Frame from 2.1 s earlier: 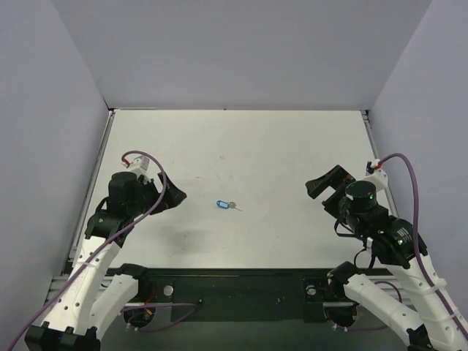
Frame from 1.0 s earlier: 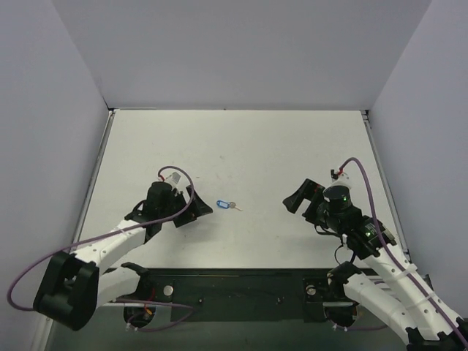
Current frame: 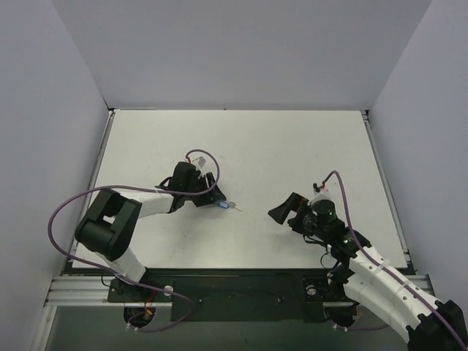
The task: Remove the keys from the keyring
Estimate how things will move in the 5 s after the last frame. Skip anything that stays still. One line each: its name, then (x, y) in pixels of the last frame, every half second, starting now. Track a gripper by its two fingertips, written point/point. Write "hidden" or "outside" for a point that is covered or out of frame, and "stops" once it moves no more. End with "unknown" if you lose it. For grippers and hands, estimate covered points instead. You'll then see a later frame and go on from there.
key on keyring with blue tag: (228, 205) (228, 205) (228, 205) (228, 203) (226, 198) (225, 193) (238, 198) (236, 192) (231, 186) stops
robot's left gripper: (215, 201)/(225, 198) (222, 201)/(228, 200) (224, 202)/(228, 201) (227, 204)/(227, 204) (228, 202)/(228, 202) (228, 186)/(228, 186) (236, 191)/(236, 191) (238, 182)/(238, 182) (228, 176)/(228, 176) (222, 175)/(222, 175) (225, 178)/(225, 178)
robot's right gripper: (269, 212)/(288, 220) (269, 214)/(288, 222) (269, 217)/(288, 225) (269, 217)/(288, 225) (267, 211)/(285, 218) (254, 192)/(266, 195) (253, 179)/(254, 181) (236, 190)/(231, 189) (231, 195)/(219, 191) (234, 189)/(221, 185) (229, 189)/(217, 184)

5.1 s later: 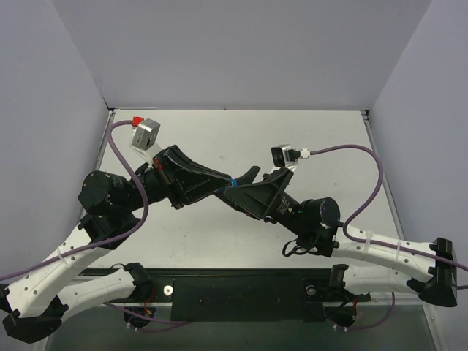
key on keyring with blue tag: (233, 186) (233, 187) (233, 188) (230, 189) (225, 191) (219, 193) (217, 193) (217, 193) (217, 194) (223, 198) (231, 203)
robot's left gripper: (228, 179)/(228, 179) (231, 181)/(231, 181) (227, 177)/(227, 177) (224, 177)/(224, 177) (217, 181)/(217, 181) (214, 183)/(214, 183) stops
robot's right gripper: (224, 189)/(210, 185) (228, 190)/(208, 186) (242, 195)/(219, 189) (242, 197)/(221, 190) (233, 195)/(220, 190) (228, 191)/(220, 189) (224, 191)/(219, 190) (222, 191)/(219, 190) (221, 191)/(219, 190) (220, 191)/(218, 191) (226, 193)/(226, 192)

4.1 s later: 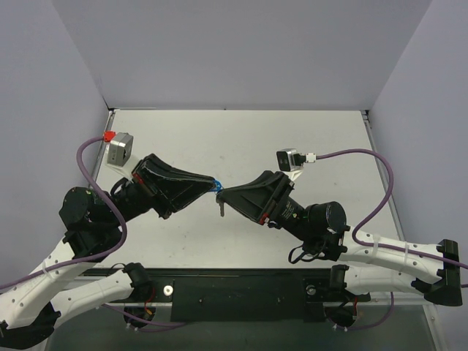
key on keyring with blue tag: (217, 194) (225, 199) (232, 203) (237, 211) (247, 212) (253, 205) (264, 208) (249, 225) (244, 238) (242, 245) (243, 245)
robot's left gripper: (213, 180)/(213, 180) (213, 180)/(213, 180) (213, 184)/(213, 184) (204, 185)/(202, 201) (224, 210)/(226, 221) (216, 207)/(224, 212) (198, 201)/(209, 203) (213, 211)/(221, 217) (227, 221)/(230, 227) (232, 228)/(235, 233) (234, 233)/(237, 237)
robot's right gripper: (221, 191)/(218, 191) (221, 191)/(220, 191) (228, 193)/(227, 193) (240, 203)/(240, 202) (253, 238)/(253, 237) (250, 202)/(251, 201) (265, 203)/(266, 203) (247, 220)/(248, 219) (239, 237)/(239, 236) (238, 241)/(238, 239) (239, 241)/(239, 240)

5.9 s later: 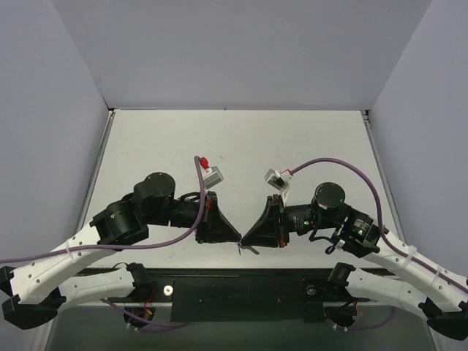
key on keyring with blue tag: (246, 246) (244, 233) (242, 221) (242, 220) (244, 225) (245, 229) (244, 230) (244, 230) (243, 230) (240, 233) (238, 240)
robot's left gripper: (240, 238)/(240, 238) (241, 225)/(241, 225) (237, 210)/(237, 210) (237, 210)/(237, 210) (233, 212)/(244, 225) (224, 213)/(227, 223) (236, 215)/(237, 221) (237, 216)/(239, 220) (239, 218)/(240, 218) (237, 222)/(237, 222) (233, 229)/(233, 229)
robot's right gripper: (242, 240)/(242, 239) (241, 226)/(242, 225) (239, 210)/(239, 210) (237, 212)/(237, 211) (241, 226)/(241, 224) (243, 224)/(243, 222) (243, 224)/(243, 223) (242, 224)/(242, 222) (240, 224)/(240, 223) (238, 227)/(238, 226) (235, 234)/(235, 233)

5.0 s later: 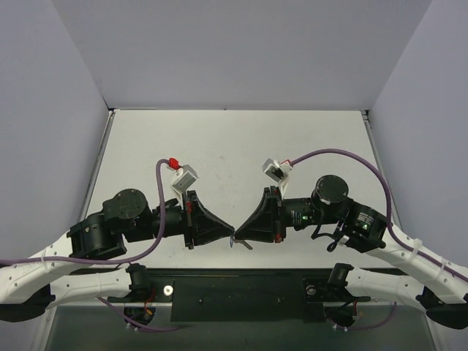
key on keyring with blue tag: (238, 241) (243, 248) (247, 247) (251, 226) (249, 213) (247, 209) (249, 209) (246, 211) (245, 213) (244, 215) (245, 227)
robot's left gripper: (233, 230)/(233, 230) (240, 245)/(240, 245) (240, 239)/(241, 242) (220, 202)/(233, 213) (221, 189)/(233, 197) (229, 190)/(235, 197) (232, 192)/(236, 199) (238, 193)/(241, 198) (243, 195)/(243, 197) (245, 198)/(245, 198) (248, 211)/(248, 211)
robot's right gripper: (235, 235)/(235, 233) (240, 250)/(240, 249) (242, 247)/(242, 245) (252, 228)/(252, 227) (245, 201)/(245, 200) (249, 202)/(249, 201) (249, 203)/(249, 202) (248, 205)/(248, 204) (245, 207)/(245, 206) (244, 208)/(244, 207) (244, 221)/(244, 219)

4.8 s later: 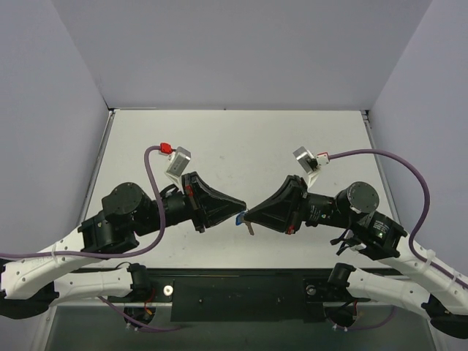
key on keyring with blue tag: (244, 220) (246, 236) (244, 242) (238, 233) (227, 218) (227, 215) (227, 217) (226, 220) (225, 228) (224, 236) (224, 242)
robot's left gripper: (246, 206)/(246, 206) (250, 223)/(250, 223) (246, 228)/(247, 229) (223, 196)/(233, 210) (215, 187)/(218, 195) (221, 192)/(223, 198) (231, 199)/(232, 203) (231, 203)/(231, 203) (231, 213)/(231, 213) (232, 222)/(232, 222) (232, 231)/(232, 231)
robot's right gripper: (243, 215)/(243, 214) (245, 233)/(245, 231) (242, 240)/(242, 239) (239, 232)/(239, 231) (229, 216)/(229, 214) (229, 212)/(229, 211) (228, 215)/(227, 214) (227, 217)/(227, 215) (228, 225)/(228, 224) (227, 233)/(228, 231) (227, 243)/(227, 241)

